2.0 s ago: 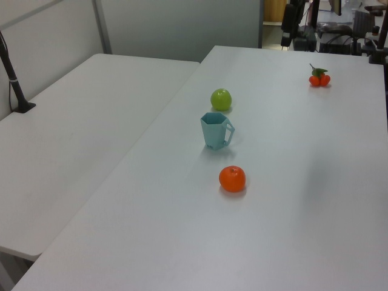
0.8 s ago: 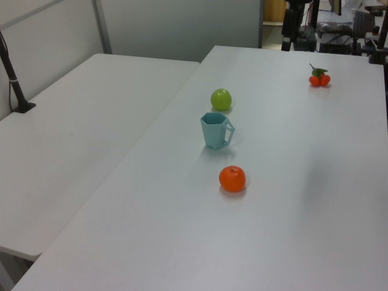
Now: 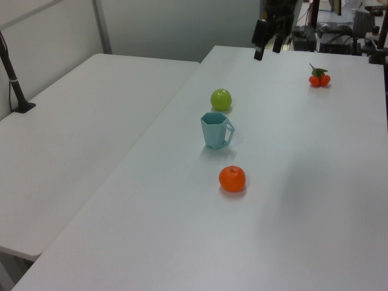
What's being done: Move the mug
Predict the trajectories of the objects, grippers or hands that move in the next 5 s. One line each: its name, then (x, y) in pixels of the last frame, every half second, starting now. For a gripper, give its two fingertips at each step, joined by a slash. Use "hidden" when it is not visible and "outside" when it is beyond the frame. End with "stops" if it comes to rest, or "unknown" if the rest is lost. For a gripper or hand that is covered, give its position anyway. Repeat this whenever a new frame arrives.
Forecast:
teal hexagonal mug: (216, 130) (216, 130) (216, 130) (216, 130) (216, 130) (216, 130) (215, 130) (213, 129) (212, 126) (210, 111) (216, 91)
gripper: (274, 53)/(257, 59) (253, 73)/(234, 80) (246, 95)/(228, 104) (241, 112)/(225, 123) (241, 122)/(226, 135) (237, 129)/(224, 141) (232, 136)/(225, 142) (230, 137)/(226, 140) (230, 135)/(226, 139) (227, 120)/(223, 123) (233, 100)/(229, 103)

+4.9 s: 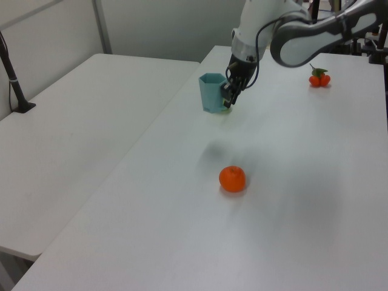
teal hexagonal mug: (214, 92) (237, 80) (267, 82) (288, 102) (296, 116) (296, 120) (296, 121) stops
gripper: (232, 102)/(227, 105) (257, 82)/(254, 84) (290, 84)/(288, 88) (312, 101)/(311, 105) (317, 115)/(316, 118) (315, 120)/(314, 124) (316, 120)/(315, 125) (319, 118)/(316, 128) (317, 89)/(312, 102) (310, 46)/(301, 56) (310, 37)/(299, 46)

